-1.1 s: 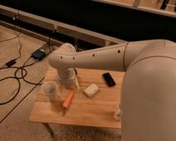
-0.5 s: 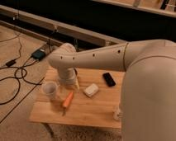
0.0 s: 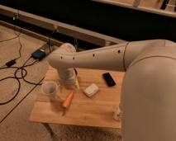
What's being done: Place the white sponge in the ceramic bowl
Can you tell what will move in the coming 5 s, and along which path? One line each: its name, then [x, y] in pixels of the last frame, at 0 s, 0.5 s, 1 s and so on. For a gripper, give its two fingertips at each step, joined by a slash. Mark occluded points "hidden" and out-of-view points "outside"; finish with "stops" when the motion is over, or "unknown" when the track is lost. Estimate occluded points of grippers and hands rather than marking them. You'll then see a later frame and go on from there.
robot's right gripper: [62, 93]/[79, 91] [62, 93]/[79, 91] [62, 93]/[79, 91] [63, 93]/[80, 92] [68, 90]/[84, 90] [75, 87]/[89, 89] [81, 85]/[94, 89] [83, 88]/[96, 92] [84, 89]/[97, 93] [86, 90]/[98, 93] [88, 89]/[92, 90]

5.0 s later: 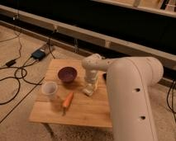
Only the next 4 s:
white sponge: [90, 89] [82, 82] [75, 75] [71, 73] [68, 71] [69, 72] [69, 73] stops
robot's right gripper: [88, 89]/[92, 90] [86, 80]/[87, 81] [75, 76]/[76, 76] [68, 73]/[70, 73] [68, 72]/[70, 72] [63, 73]/[75, 73] [62, 74]/[76, 73] [64, 73]/[78, 72] [72, 72]/[87, 73]

